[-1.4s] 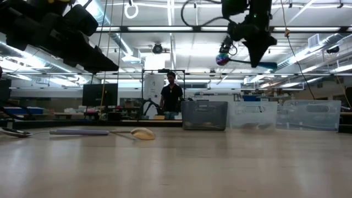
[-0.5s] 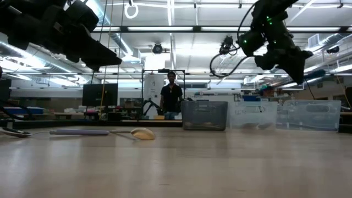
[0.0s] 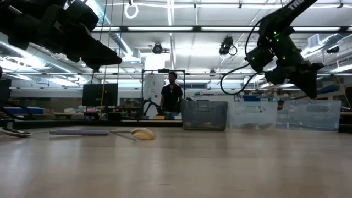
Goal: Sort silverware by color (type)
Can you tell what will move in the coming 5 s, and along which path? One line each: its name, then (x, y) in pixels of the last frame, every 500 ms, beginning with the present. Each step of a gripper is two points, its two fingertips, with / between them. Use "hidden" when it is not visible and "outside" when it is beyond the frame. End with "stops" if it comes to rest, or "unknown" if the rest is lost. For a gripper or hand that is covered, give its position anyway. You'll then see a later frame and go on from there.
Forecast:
iridescent spoon with teal handle: (308, 96) (307, 104) (305, 112) (304, 118) (304, 123) stops
robot's left gripper: (121, 60)/(116, 55) (123, 55)/(118, 49) (123, 55)/(118, 49) (123, 55)/(118, 49) (123, 55)/(118, 49) (118, 45)/(113, 39) (117, 41)/(111, 35) (114, 43)/(108, 37) (95, 71)/(89, 63) (67, 95)/(63, 85) (60, 109)/(57, 103)
robot's right gripper: (315, 97)/(315, 97) (307, 105)/(308, 105) (304, 107)/(305, 107) (303, 107)/(306, 106) (309, 95)/(311, 95) (290, 76)/(293, 76) (254, 70)/(257, 71) (201, 46)/(204, 49) (166, 50)/(169, 52) (138, 64)/(141, 66) (133, 66)/(136, 67)

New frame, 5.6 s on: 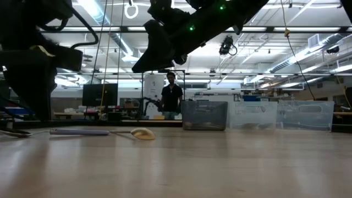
silver spoon with lavender handle: (54, 133) (54, 133) (54, 133) (54, 133) (54, 133) (54, 132) (53, 127) (59, 114) (78, 100) (97, 87) (105, 82)
robot's left gripper: (48, 121)/(47, 121) (46, 128)/(45, 128) (51, 127)/(50, 128) (55, 124)/(55, 125) (49, 133)/(47, 135) (43, 136)/(41, 138) (37, 135)/(37, 135) (50, 111)/(49, 111) (72, 101)/(72, 101) (92, 90)/(91, 90) (100, 83)/(99, 84)
robot's right gripper: (135, 70)/(138, 71) (134, 72)/(137, 73) (134, 72)/(138, 74) (140, 76)/(143, 77) (140, 75)/(143, 76) (140, 75)/(143, 76) (140, 75)/(143, 76) (139, 73)/(142, 74) (140, 70)/(144, 71) (136, 42)/(145, 52) (142, 30)/(150, 41)

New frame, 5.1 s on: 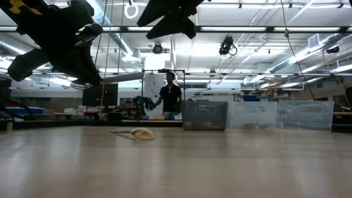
silver spoon with lavender handle: (106, 81) (113, 75) (126, 59) (134, 50) (135, 52) (136, 53) (195, 92) (233, 94) (242, 90) (244, 94) (247, 98)
robot's left gripper: (100, 82)/(99, 83) (106, 76)/(105, 77) (122, 60)/(121, 61) (127, 54)/(126, 55) (128, 53)/(127, 54) (129, 51)/(127, 56) (124, 64)/(116, 62) (121, 62)/(110, 57) (126, 55)/(115, 50) (129, 50)/(118, 45) (129, 50)/(118, 45)
robot's right gripper: (141, 28)/(149, 39) (139, 27)/(147, 42) (136, 34)/(145, 48) (138, 45)/(143, 53) (143, 52)/(144, 54) (148, 54)/(149, 56) (213, 89)/(213, 90) (242, 86)/(240, 86) (249, 80)/(247, 80) (248, 69)/(246, 69) (250, 82)/(248, 82)

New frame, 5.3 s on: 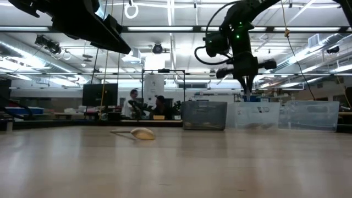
silver spoon with lavender handle: (248, 101) (245, 110) (243, 120) (245, 125) stops
robot's left gripper: (129, 50)/(118, 45) (129, 51)/(118, 45) (128, 52)/(117, 46) (121, 66)/(110, 64) (123, 87)/(109, 90) (115, 95)/(102, 97) (84, 91)/(66, 94) (73, 74)/(55, 71) (65, 71)/(49, 62) (59, 73)/(44, 62) (59, 75)/(43, 64)
robot's right gripper: (250, 91)/(247, 92) (241, 102)/(238, 102) (241, 107)/(236, 107) (239, 105)/(231, 104) (216, 78)/(212, 75) (187, 59)/(188, 58) (166, 48)/(170, 51) (152, 68)/(157, 72) (133, 87)/(139, 91) (131, 104)/(138, 107) (127, 120)/(135, 122)

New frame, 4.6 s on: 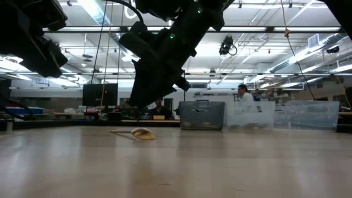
gold spoon: (135, 133) (136, 133) (137, 133) (138, 127) (139, 122) (137, 119) (135, 115) (133, 105) (131, 95) (133, 83) (142, 65)
robot's left gripper: (59, 74)/(44, 62) (58, 76)/(43, 65) (57, 77)/(39, 68) (42, 76)/(17, 66) (45, 74)/(19, 67) (75, 77)/(54, 73) (82, 88)/(62, 83) (89, 104)/(74, 105) (86, 102)/(84, 102) (85, 105)/(83, 105) (90, 104)/(89, 104)
robot's right gripper: (132, 105)/(140, 107) (127, 129)/(136, 130) (140, 139)/(146, 139) (144, 139)/(145, 139) (147, 122)/(147, 122) (147, 119)/(147, 119) (145, 112)/(145, 112) (131, 87)/(132, 88) (133, 88)/(133, 89) (128, 68)/(133, 76) (143, 22)/(148, 32)

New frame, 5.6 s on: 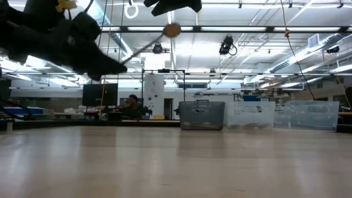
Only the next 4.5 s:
gold spoon: (152, 43) hidden hidden hidden hidden (130, 2) (155, 29) (173, 56) (186, 83) (197, 95)
robot's left gripper: (125, 71)/(125, 70) (131, 20)/(131, 19) outside outside (137, 5)/outside (139, 49)/(138, 44) (128, 81)/(125, 76) (126, 84)/(123, 79) (123, 89)/(121, 83) (113, 92)/(107, 82)
robot's right gripper: (148, 6)/(154, 15) outside outside outside outside outside (150, 36)/(151, 37) (172, 67)/(173, 67) (187, 93)/(188, 93) (198, 101)/(199, 101)

